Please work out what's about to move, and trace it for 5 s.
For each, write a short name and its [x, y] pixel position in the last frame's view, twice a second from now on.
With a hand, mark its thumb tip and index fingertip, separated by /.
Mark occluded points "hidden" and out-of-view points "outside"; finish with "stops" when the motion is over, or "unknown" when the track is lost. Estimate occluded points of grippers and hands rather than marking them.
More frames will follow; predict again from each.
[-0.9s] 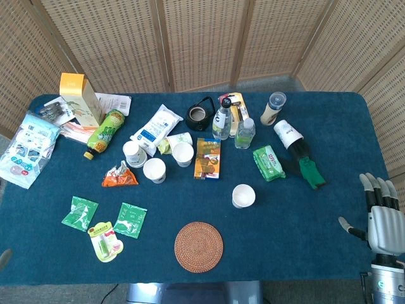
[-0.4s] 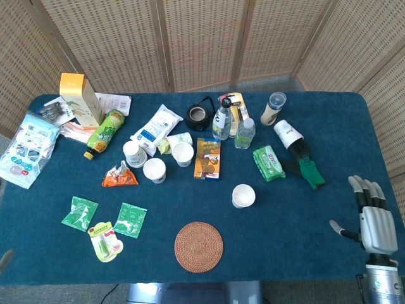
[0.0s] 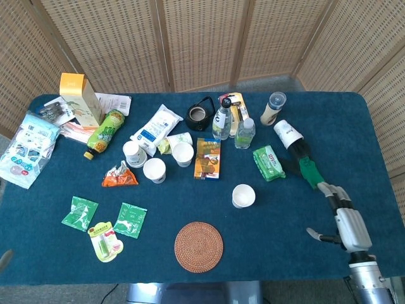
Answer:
white paper cup with leaf print: [244, 196] [244, 196] [244, 196] [244, 196] [244, 196] [244, 196] [242, 198] [244, 198] [256, 197] [264, 199] [258, 203]
left robot hand: [11, 251]/[0, 205] [10, 251]/[0, 205] [14, 251]/[0, 206] [15, 250]/[2, 205] [15, 251]/[1, 205] [15, 251]/[3, 205] [16, 251]/[3, 205] [17, 251]/[5, 205] [18, 252]/[7, 206] stops
right robot hand: [308, 229]/[318, 184] [278, 225]/[287, 181] [266, 219]/[274, 178] [255, 214]/[262, 174] [251, 212]/[254, 180] [248, 210]/[250, 183] [245, 210]/[247, 188] [247, 209]/[250, 188] [260, 208]/[262, 187] [268, 210]/[268, 188] [263, 216]/[259, 188]

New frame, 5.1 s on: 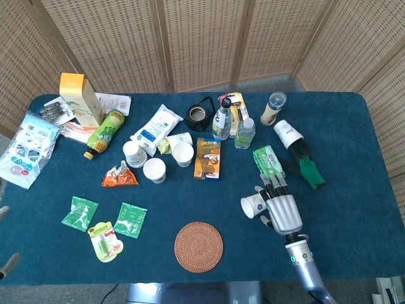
white paper cup with leaf print: [256, 205] [256, 204] [256, 204] [257, 205] [257, 206] [262, 199] [272, 191] [277, 189] [279, 189] [281, 191] [276, 198]
left robot hand: [18, 253]/[9, 207] [20, 255]/[10, 208] [22, 255]/[13, 208] [25, 255]/[16, 209] [26, 255]/[19, 209] [27, 256]/[20, 210] stops
right robot hand: [261, 217]/[256, 187] [263, 219]/[254, 188] [269, 214]/[257, 185] [271, 211]/[261, 186] [272, 210]/[265, 190] [277, 203]/[272, 184] [286, 195]/[279, 177] [293, 193]/[283, 176] [298, 190]/[286, 177] [299, 191]/[282, 180] [291, 193]/[275, 183]

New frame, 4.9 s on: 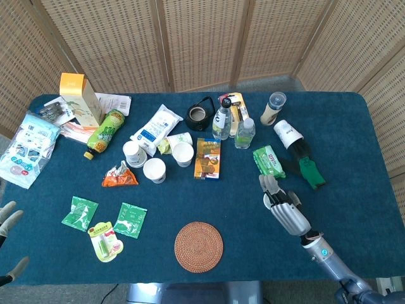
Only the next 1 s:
right robot hand: [290, 193]/[275, 184] [296, 193]/[279, 178] [309, 188]/[299, 167]

